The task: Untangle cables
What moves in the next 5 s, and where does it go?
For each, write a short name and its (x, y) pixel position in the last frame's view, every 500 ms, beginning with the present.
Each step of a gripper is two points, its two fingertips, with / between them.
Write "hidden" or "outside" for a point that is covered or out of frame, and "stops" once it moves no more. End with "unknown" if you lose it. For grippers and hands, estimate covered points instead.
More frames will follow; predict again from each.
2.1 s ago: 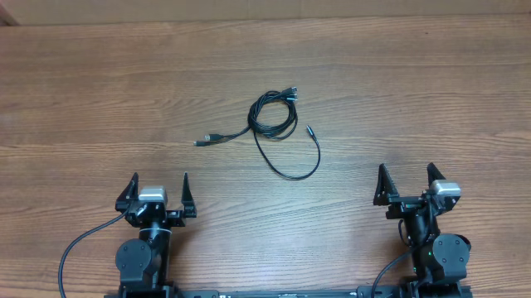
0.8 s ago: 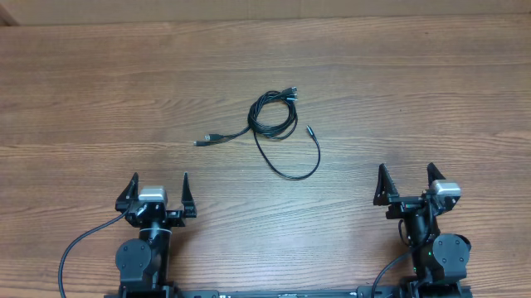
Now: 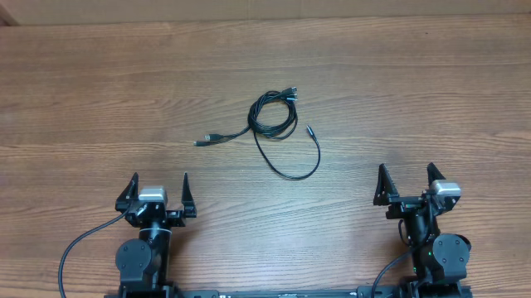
robot's left gripper: (139, 175)/(184, 175) (139, 175)/(184, 175) (139, 175)/(184, 175) (139, 175)/(184, 175) (141, 166)/(191, 174) (134, 134)/(190, 150) (149, 121)/(202, 143) (157, 136)/(206, 150) (165, 141)/(210, 147) (169, 127)/(212, 139) (146, 156)/(196, 169)
robot's right gripper: (384, 166)/(428, 164) (384, 166)/(428, 164) (384, 166)/(428, 164) (387, 162)/(433, 159) (399, 159)/(449, 154) (403, 129)/(459, 121) (401, 137)/(457, 120) (387, 148)/(437, 130) (378, 140)/(426, 133) (388, 119)/(441, 103) (403, 160)/(460, 142)

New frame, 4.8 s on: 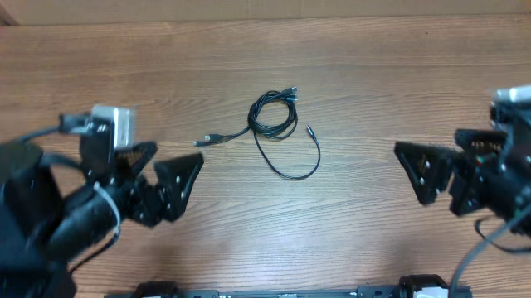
black USB cable: (265, 119) (265, 119) (265, 119) (265, 119) (265, 119) (265, 119) (265, 119) (265, 119) (267, 119) (270, 124) (262, 103)
long thin black cable with silver tip: (277, 136) (277, 136) (277, 136) (277, 136) (277, 136) (277, 136) (277, 136) (277, 136) (278, 136) (280, 147) (265, 128)
black cable with silver tip: (265, 119) (265, 119) (265, 119) (265, 119) (265, 119) (265, 119) (265, 119) (265, 119) (267, 119) (272, 126) (265, 106)
robot's left gripper: (158, 146)/(201, 156) (123, 121)/(179, 132) (157, 127)/(203, 135) (240, 120)/(284, 136) (223, 105)/(269, 111) (204, 98)/(246, 99) (231, 98)/(267, 108) (240, 108)/(271, 116) (253, 113)/(258, 114) (263, 111)/(263, 111) (262, 76)/(262, 76)
robot's right gripper: (396, 147)/(450, 132) (399, 128)/(456, 110) (338, 94)/(382, 86) (323, 96)/(368, 85) (322, 91)/(366, 83) (308, 81)/(349, 75) (312, 85)/(354, 77) (307, 94)/(346, 82) (307, 96)/(346, 81) (314, 90)/(356, 74) (321, 86)/(365, 71)

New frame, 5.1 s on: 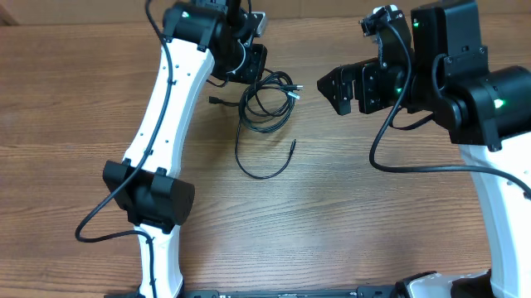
black USB cable: (261, 99) (256, 89) (295, 110) (278, 98) (260, 80) (252, 76) (207, 75) (187, 88) (253, 108) (257, 111) (246, 79)
long thin black cable with silver tip: (262, 124) (256, 108) (295, 131) (274, 112) (265, 92) (262, 81) (217, 78) (194, 96) (272, 127) (281, 132) (266, 97)
black cable with silver tip: (263, 103) (259, 93) (299, 115) (281, 103) (265, 83) (264, 77) (220, 75) (190, 92) (259, 121) (267, 126) (252, 92)
robot's left gripper: (260, 75)/(260, 75) (258, 65)/(258, 65) (287, 81)/(287, 81) (266, 72)/(266, 72) (211, 47)/(211, 47) (186, 40)/(186, 40) (171, 39)/(171, 39) (222, 54)/(223, 54) (255, 57)/(255, 57) (261, 52)/(261, 52) (265, 11)/(265, 12)
robot's right gripper: (320, 86)/(365, 71) (307, 101)/(339, 71) (307, 88)/(324, 62) (312, 72)/(312, 72) (310, 66)/(310, 66) (322, 68)/(322, 68) (416, 55)/(416, 55) (367, 71)/(423, 34) (321, 78)/(362, 46) (293, 91)/(319, 62) (293, 99)/(313, 60)

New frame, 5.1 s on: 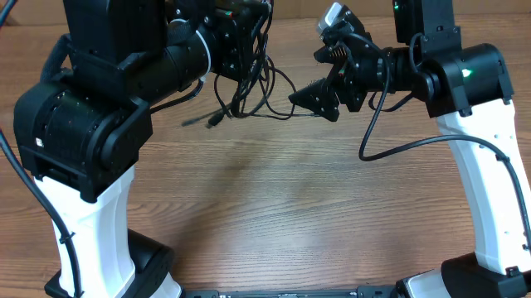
black USB cable: (245, 74) (271, 85) (261, 81) (251, 76) (258, 75) (315, 81) (308, 80) (311, 75) (323, 67) (327, 59) (322, 57)
long thin black cable with silver tip: (264, 93) (293, 108) (280, 104) (268, 100) (281, 109) (322, 91) (312, 94) (314, 94) (325, 90) (332, 85) (329, 86)
black cable with silver tip: (251, 88) (282, 100) (271, 95) (260, 91) (273, 97) (320, 84) (306, 84) (305, 83) (317, 80) (325, 73) (321, 74)
robot's left gripper: (265, 10)/(265, 10) (257, 9)/(257, 9) (241, 9)/(241, 9) outside outside (225, 8)/(276, 14) (238, 20)/(285, 23) (251, 35)/(280, 45) (266, 52)/(287, 59) (288, 48)/(309, 57) (304, 52)/(304, 52)
robot's right gripper: (292, 97)/(312, 58) (286, 85)/(296, 65) (288, 80)/(291, 72) (281, 89)/(296, 58) (281, 73)/(284, 67) (297, 62)/(297, 62) (300, 59)/(300, 59) (322, 34)/(322, 34) (330, 4)/(330, 4) outside outside

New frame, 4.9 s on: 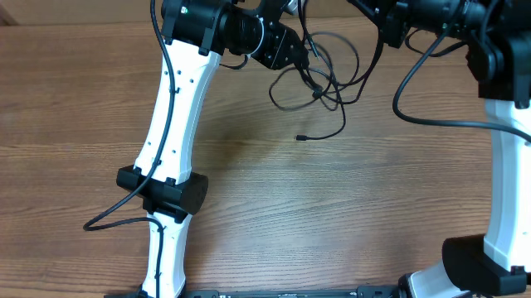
black USB cable: (325, 58) (300, 48) (245, 37) (209, 32) (204, 47) (204, 79) (229, 78) (245, 71) (261, 65) (269, 67) (305, 68)
long thin black cable with silver tip: (330, 86) (319, 84) (302, 67) (321, 49) (334, 63) (257, 127) (252, 131) stops
black cable with silver tip: (322, 74) (314, 73) (300, 61) (319, 52) (348, 68) (320, 119) (319, 123) (319, 123) (319, 123) (319, 123) (323, 123)
robot's left gripper: (302, 51)/(306, 53) (268, 46)/(268, 46) (225, 32)/(225, 32) (142, 18)/(142, 18) (109, 18)/(110, 18) (117, 16)/(117, 16) outside outside outside outside outside
robot's right gripper: outside outside outside outside outside outside (377, 35)/(414, 20) (295, 69)/(314, 45) (242, 85)/(254, 53) (245, 67)/(246, 66) (309, 44)/(309, 44)

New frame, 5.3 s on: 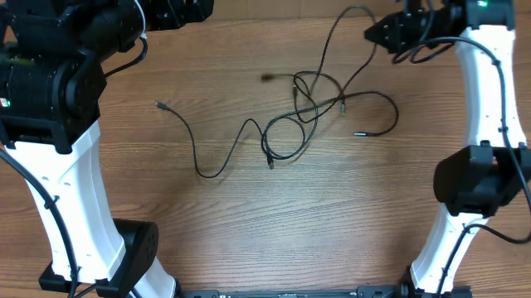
black USB cable: (330, 68) (410, 61) (461, 62) (479, 70) (484, 109) (486, 127) stops
long thin black cable with silver tip: (256, 132) (270, 135) (277, 136) stops
robot's left gripper: outside (232, 21)/(274, 18) (285, 56)/(323, 61) (286, 64)/(323, 69) (287, 59)/(326, 66) (287, 56)/(327, 65) (282, 52)/(322, 61) (271, 47)/(314, 59) stops
robot's right gripper: (370, 33)/(370, 33) outside outside outside outside (503, 15)/outside (412, 40)/(454, 42) (378, 78)/(423, 77) (369, 125)/(414, 126) (346, 130)/(381, 137) (324, 130)/(341, 134)

